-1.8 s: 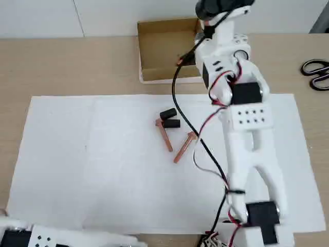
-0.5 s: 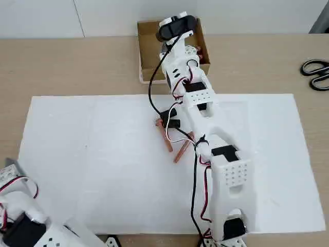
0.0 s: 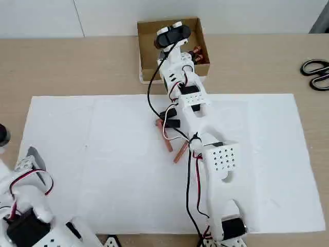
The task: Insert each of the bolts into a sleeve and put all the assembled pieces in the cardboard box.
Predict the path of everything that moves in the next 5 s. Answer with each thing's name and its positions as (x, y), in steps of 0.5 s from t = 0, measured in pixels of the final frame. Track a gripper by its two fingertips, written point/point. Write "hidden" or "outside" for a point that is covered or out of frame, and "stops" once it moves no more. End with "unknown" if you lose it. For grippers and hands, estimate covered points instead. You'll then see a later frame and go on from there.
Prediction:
right gripper: (162, 55)/(172, 52) (169, 47)/(181, 44) (176, 40)/(191, 36) (188, 46)/(202, 43) (198, 59)/(211, 56) (192, 87)/(203, 83) (167, 127)/(174, 115) (168, 130)/(174, 119) (168, 130)/(174, 120) (169, 130)/(174, 121) (171, 129)/(176, 122)

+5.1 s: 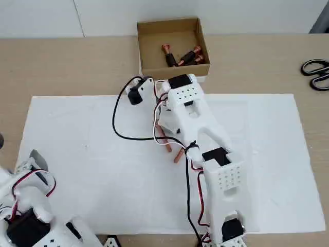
black sleeve: (174, 127) (178, 121) (208, 118) (209, 125) (209, 131) (208, 135) (210, 135) (214, 126) (222, 113) (239, 115) (276, 120)
left gripper: (31, 151)/(35, 149) (31, 151)/(35, 149) (31, 151)/(35, 149) (32, 151)/(35, 150) (32, 152)/(36, 150) (32, 152)/(36, 151) (32, 152)/(36, 151) (39, 150)/(43, 149) (64, 130)/(69, 130) (106, 111)/(113, 115) (157, 131)/(166, 138)
right gripper: (171, 129)/(177, 122) (174, 122)/(181, 117) (204, 118)/(213, 116) (204, 125)/(213, 123) (205, 131)/(214, 129) (204, 135)/(213, 133) (205, 135)/(214, 133) (210, 126)/(219, 125) (217, 113)/(226, 112) (235, 114)/(244, 114) (271, 118)/(281, 120)

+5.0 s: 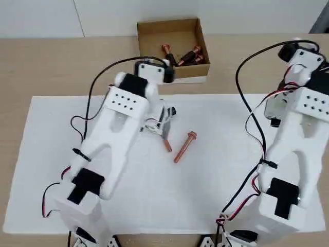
copper bolt: (185, 147) (185, 147) (185, 147) (184, 147) (182, 145) (178, 142) (178, 142) (178, 142) (178, 142) (177, 141) (179, 136)
black sleeve: (276, 120) (279, 121) (282, 122) stops
left gripper: (157, 131)/(166, 138) (167, 133)/(176, 141) (176, 136)/(186, 144) (182, 137)/(191, 144) (181, 136)/(188, 140) (179, 135)/(186, 138) (179, 135)/(186, 138) (179, 135)/(186, 138) (179, 135)/(185, 138) (179, 134)/(184, 138) (181, 129)/(187, 134)
right gripper: (271, 118)/(281, 120) (274, 119)/(283, 121) (277, 120)/(286, 122) stops

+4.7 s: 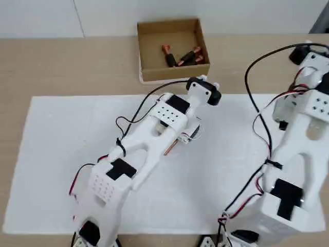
copper bolt: (176, 141) (181, 133) (180, 112) (170, 65) (155, 37) (144, 55) (143, 80) (141, 95) (138, 103) (136, 111) (143, 107)
black sleeve: (283, 123) (283, 123) (280, 121) (276, 118) hidden hidden (226, 125) (219, 128) (207, 132) (195, 136) (189, 139)
left gripper: (178, 134)/(184, 138) (183, 126)/(189, 131) (181, 104)/(188, 108) (168, 59)/(177, 62) (149, 37)/(161, 39) (138, 56)/(150, 58) (137, 82)/(149, 83) (135, 97)/(147, 98) (132, 105)/(144, 106) (129, 112)/(141, 114) (136, 108)/(148, 109)
right gripper: (279, 121)/(288, 123) (279, 121)/(288, 123) (276, 119)/(285, 121) (260, 113)/(270, 114) (241, 109)/(253, 109) (234, 114)/(247, 113) (222, 121)/(236, 121) (211, 126)/(225, 126) (199, 131)/(213, 130) (188, 136)/(201, 134) (182, 140)/(195, 137)

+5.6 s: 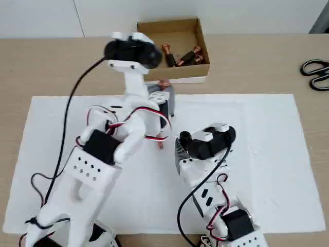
copper bolt: (163, 87) (190, 99) (191, 101) (190, 102) (189, 103) (188, 107) (188, 112) (187, 119) (187, 125) (185, 129) (188, 133)
left gripper: (157, 87)/(169, 88) (185, 98)/(196, 101) (185, 99)/(197, 102) (185, 100)/(196, 103) (184, 102)/(195, 105) (182, 106)/(194, 109) (181, 111)/(193, 115) (181, 118)/(192, 121) (181, 125)/(192, 128) (179, 128)/(191, 132) (178, 130)/(192, 143)

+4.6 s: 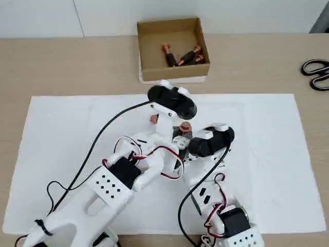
copper bolt: (170, 58) (170, 58) (170, 58) (170, 58) (170, 58) (170, 58) (170, 58) (170, 58) (167, 58) stops
black sleeve: (171, 60) (171, 60) (171, 60) (171, 60) (171, 60) (171, 60) (171, 60) (171, 60) (169, 61) (164, 62) (166, 61)
copper bolt: (185, 129) (188, 134) (189, 134) (227, 113) hidden hidden hidden hidden hidden (174, 45) (175, 46)
black sleeve: hidden (188, 140) (189, 141) (226, 121) hidden hidden hidden hidden hidden (174, 42) (175, 42)
left gripper: (179, 129)/(190, 133) (177, 131)/(192, 146) (137, 104)/(158, 106) (37, 122)/(47, 119) (7, 151)/(12, 148) (16, 160)/(22, 158) (19, 164)/(26, 161) (22, 167)/(28, 163) (23, 166)/(29, 163) (27, 164)/(34, 162) (53, 159)/(60, 158)
right gripper: (178, 139)/(191, 136) (181, 139)/(194, 136) (181, 139)/(194, 136) (219, 116)/(233, 115) (219, 69)/(232, 67) (197, 33)/(207, 31) (185, 35)/(194, 33) (175, 37)/(185, 34) (175, 31)/(195, 26) (181, 16)/(205, 10) (192, 30)/(215, 25)

